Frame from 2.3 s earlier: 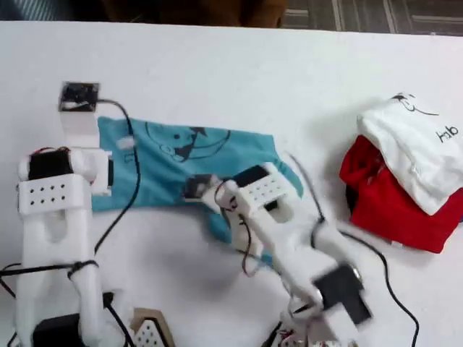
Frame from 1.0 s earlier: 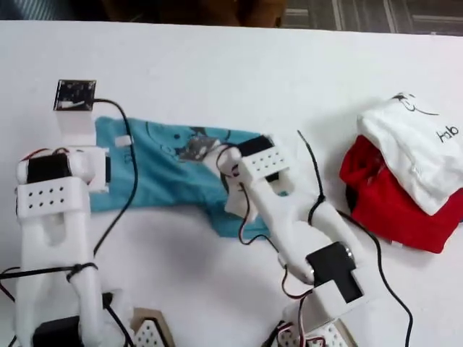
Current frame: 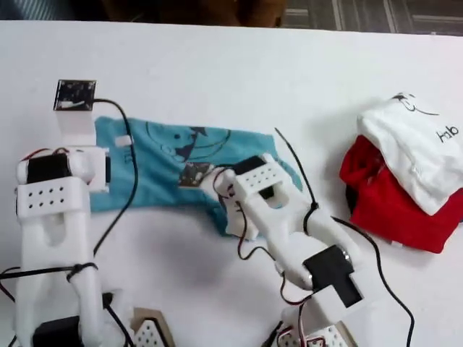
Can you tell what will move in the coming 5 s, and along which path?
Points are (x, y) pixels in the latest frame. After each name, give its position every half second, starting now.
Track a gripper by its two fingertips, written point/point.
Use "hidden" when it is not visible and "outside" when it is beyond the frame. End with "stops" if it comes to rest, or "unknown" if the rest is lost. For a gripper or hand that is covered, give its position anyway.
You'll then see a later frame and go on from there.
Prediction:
right gripper: (253, 236)/(259, 222) (252, 232)/(256, 222) (250, 228)/(253, 223) (250, 213)/(253, 208) (250, 192)/(253, 187) (249, 188)/(253, 180) (246, 190)/(253, 177) (244, 187)/(252, 170) (261, 189)/(268, 171) (271, 206)/(277, 189) (268, 208)/(272, 198)

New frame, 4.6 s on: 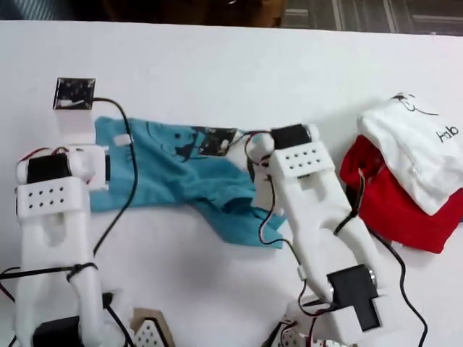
right gripper: (272, 210)/(279, 193) (267, 207)/(271, 200) (262, 195)/(264, 190) (256, 181)/(259, 175) (250, 166)/(253, 161) (245, 156)/(249, 150) (258, 147)/(264, 137) (267, 154)/(276, 141) (268, 173)/(277, 158) (266, 159)/(270, 152) (259, 149)/(263, 143)

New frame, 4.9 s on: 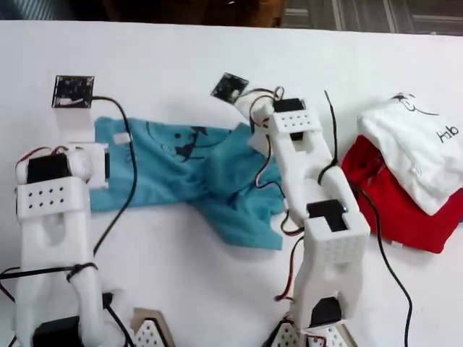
teal printed T-shirt: (197, 173) (197, 173) (196, 173) (195, 173) (195, 173) (195, 173) (195, 173) (194, 170) (192, 165) (190, 163) (190, 162)
left gripper: (88, 160)/(98, 160) (90, 163)/(100, 163) (83, 172)/(93, 171) (86, 185)/(96, 184) (89, 196)/(99, 196) (90, 200)/(101, 200) stops
right gripper: (263, 147)/(267, 142) (242, 155)/(249, 145) (215, 178)/(222, 168) (236, 173)/(243, 163) (266, 200)/(274, 189) (267, 239)/(274, 225) (257, 247)/(261, 237) (258, 224)/(260, 218) (256, 188)/(259, 183) (246, 168)/(249, 163) (240, 155)/(244, 149)

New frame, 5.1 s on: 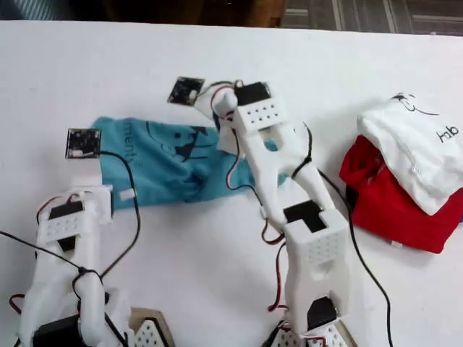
right gripper: (239, 153)/(243, 147) (235, 160)/(239, 153) (230, 167)/(235, 159) (226, 174)/(231, 166) (222, 168)/(228, 160) (230, 171)/(236, 162) (229, 179)/(234, 171) (222, 166)/(227, 158) (192, 163)/(197, 155) (200, 158)/(206, 150) (226, 152)/(232, 144)

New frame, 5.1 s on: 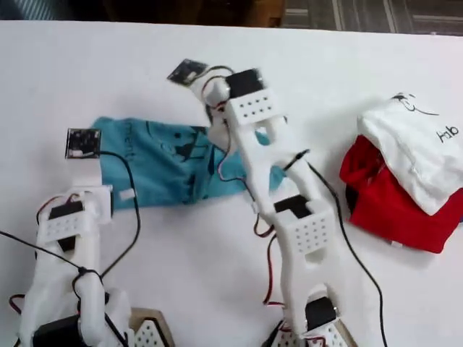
right gripper: (231, 151)/(237, 143) (220, 167)/(226, 159) (212, 160)/(218, 152) (254, 149)/(261, 140) (297, 163)/(305, 151) (297, 160)/(306, 148) (255, 154)/(264, 141) (257, 155)/(266, 142) (259, 156)/(267, 144) (259, 158)/(268, 145) (255, 154)/(264, 141)

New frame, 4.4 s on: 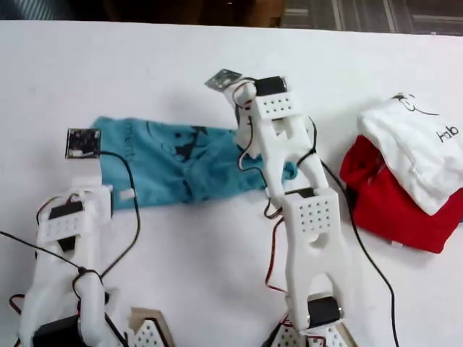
right gripper: (260, 158)/(268, 145) (256, 155)/(265, 142) (252, 152)/(261, 139) (248, 152)/(256, 140) (245, 150)/(251, 142) (250, 141)/(254, 135) (261, 152)/(265, 146) (268, 158)/(272, 152) (273, 148)/(277, 142) (271, 135)/(280, 124) (233, 147)/(241, 135)

